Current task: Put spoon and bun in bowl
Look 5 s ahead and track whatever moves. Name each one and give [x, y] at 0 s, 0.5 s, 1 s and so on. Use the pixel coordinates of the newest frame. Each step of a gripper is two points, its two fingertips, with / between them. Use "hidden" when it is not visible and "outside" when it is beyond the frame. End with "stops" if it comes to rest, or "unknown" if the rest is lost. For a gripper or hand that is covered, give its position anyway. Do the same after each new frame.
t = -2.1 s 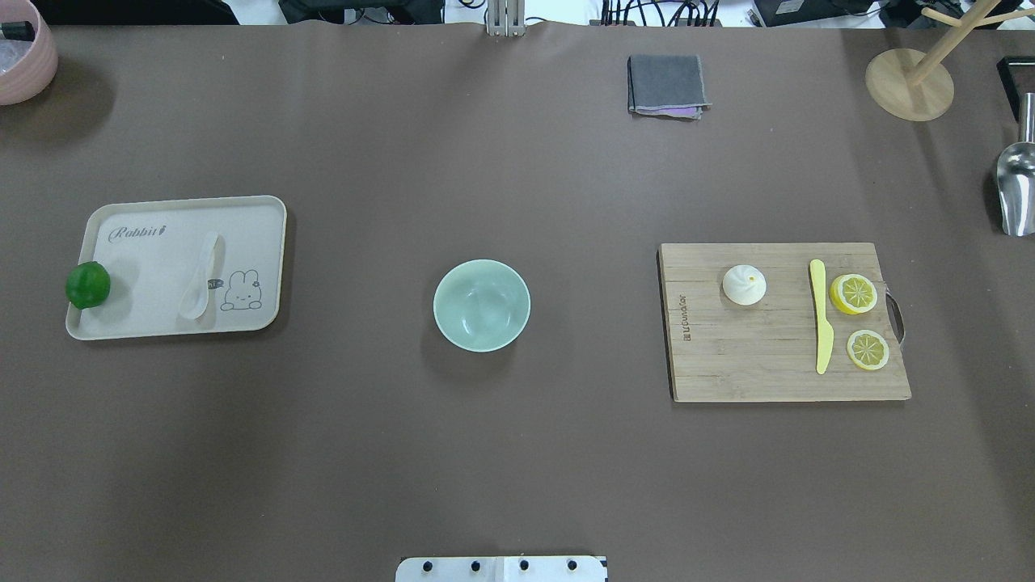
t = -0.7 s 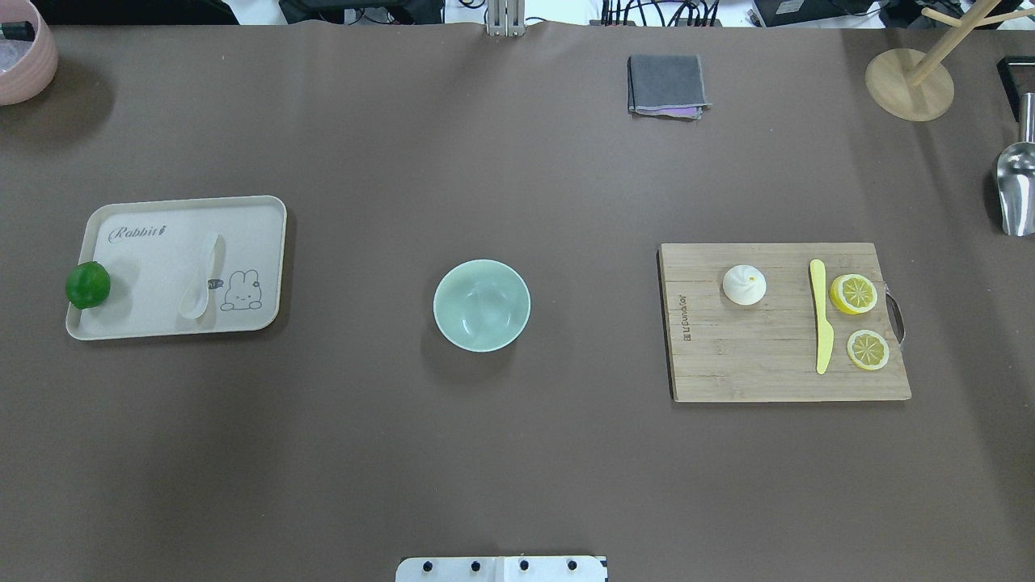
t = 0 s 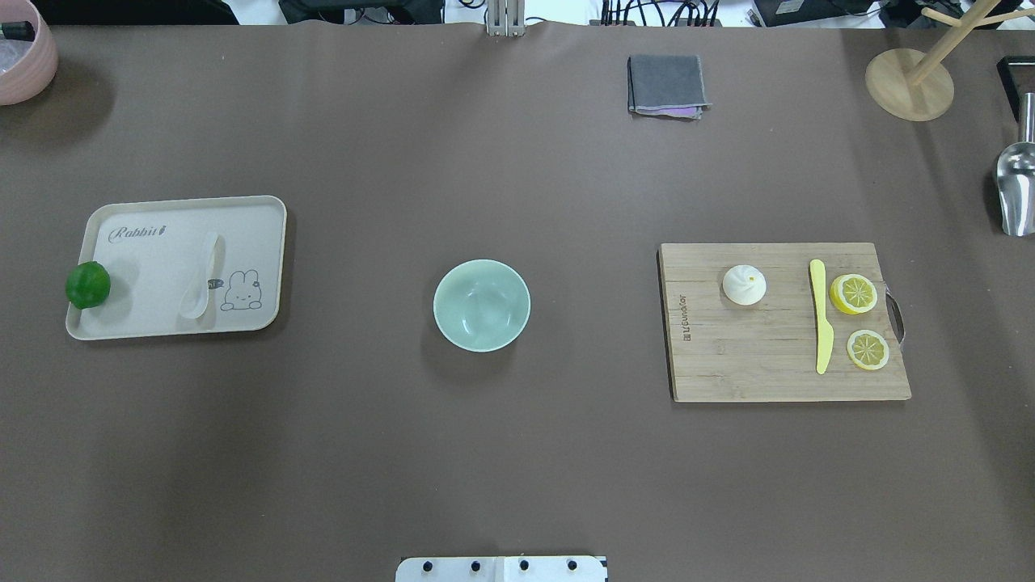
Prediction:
white bun: [744, 285] [744, 285] [744, 285] [744, 285] [744, 285] [744, 285] [741, 282] [695, 273] [593, 282] [486, 310] [481, 308]
robot's left gripper: outside outside outside [69, 199]/[134, 202] [130, 209]/[189, 214] [136, 211]/[194, 216] [136, 212]/[195, 217] [139, 216]/[197, 222] [156, 227]/[213, 234] [168, 232]/[224, 239] [196, 254]/[250, 258]
robot's right gripper: outside outside [987, 223]/outside [836, 243]/[893, 243] [755, 266]/[810, 263] [727, 294]/[777, 288] [734, 290]/[760, 287] [689, 273]/[705, 272] [554, 300]/[564, 301] [485, 311]/[495, 312] [474, 299]/[501, 302]

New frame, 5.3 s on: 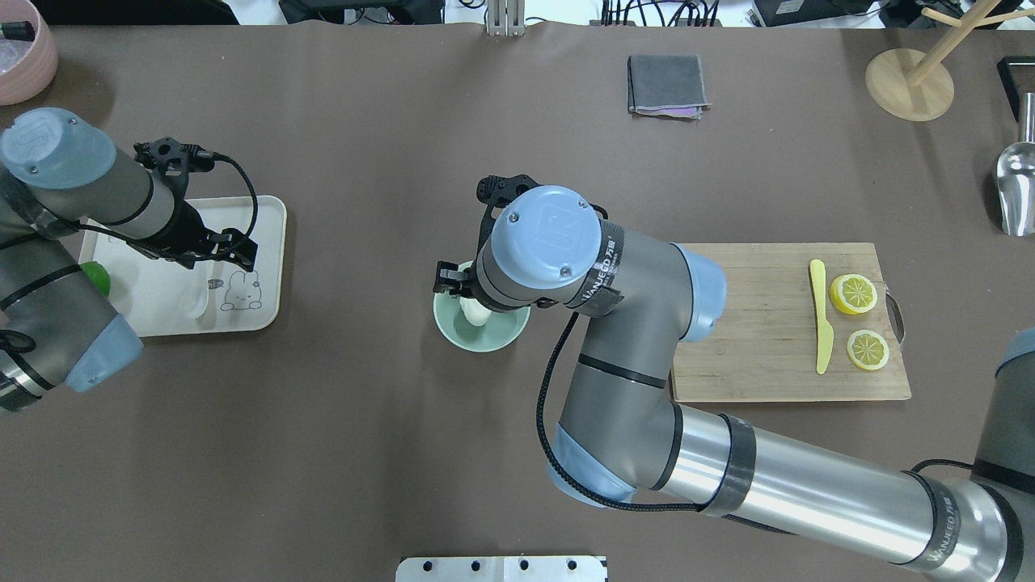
white ceramic spoon: [199, 278] [199, 278] [200, 278] [211, 278] [231, 267] [380, 264] [452, 284] [460, 290] stops
robot's left gripper: [194, 263]/[249, 266] [180, 275]/[232, 279] [183, 278]/[228, 281] [211, 278]/[217, 279] [253, 255]/[257, 256] [384, 265]/[389, 265] [462, 286]/[466, 286] [418, 277]/[464, 278] [244, 204]/[301, 219] [38, 160]/[99, 186] outside
robot's right gripper: [462, 292]/[516, 299] [527, 281]/[591, 292] [549, 278]/[612, 289] [555, 276]/[617, 288] [562, 266]/[625, 278] [644, 246]/[707, 253] [715, 237]/[778, 240] [738, 231]/[802, 234] [833, 211]/[898, 210] [1005, 200]/outside outside

